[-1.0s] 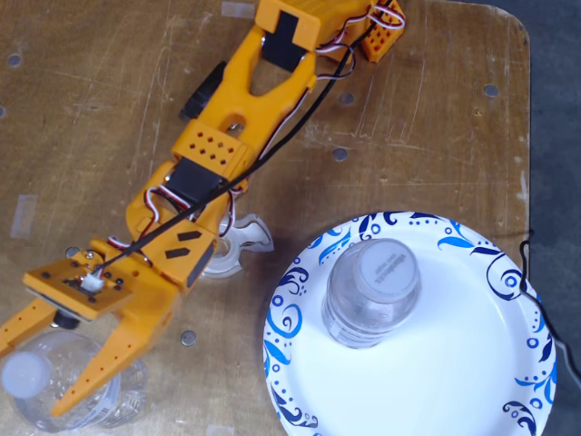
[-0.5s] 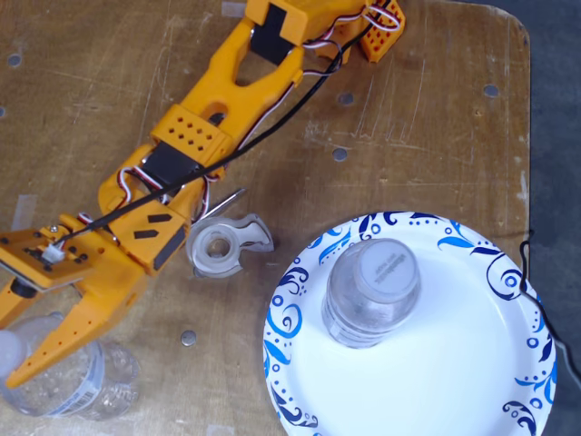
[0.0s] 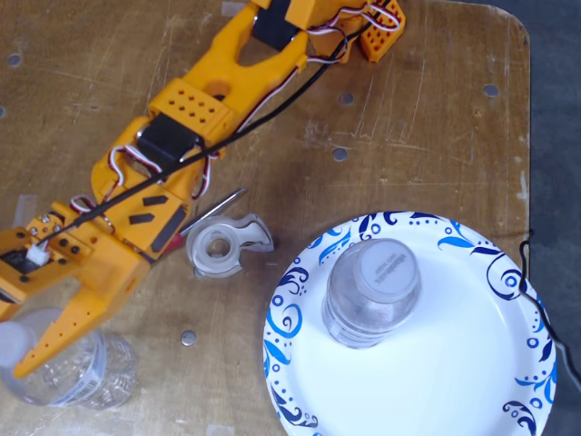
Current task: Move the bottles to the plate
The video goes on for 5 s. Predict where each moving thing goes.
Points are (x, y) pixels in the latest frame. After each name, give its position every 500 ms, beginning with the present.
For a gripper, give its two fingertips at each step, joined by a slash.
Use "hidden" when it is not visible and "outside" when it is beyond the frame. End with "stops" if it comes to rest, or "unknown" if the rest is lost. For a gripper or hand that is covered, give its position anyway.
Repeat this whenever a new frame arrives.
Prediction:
clear water bottle with white cap: (66, 361) (131, 318) (172, 311) (190, 340) (208, 368) (270, 375) (342, 377) (388, 381) (449, 378) (449, 365) (453, 356)
gripper: outside (59, 354)/(45, 340) (110, 356)/(94, 345) (98, 357)/(80, 347) (164, 390)/(143, 382) (289, 380)/(263, 378) (364, 387)/(336, 387) (425, 391)/(397, 393) (503, 394)/(474, 398) (516, 391)/(490, 394) (504, 390)/(478, 393)

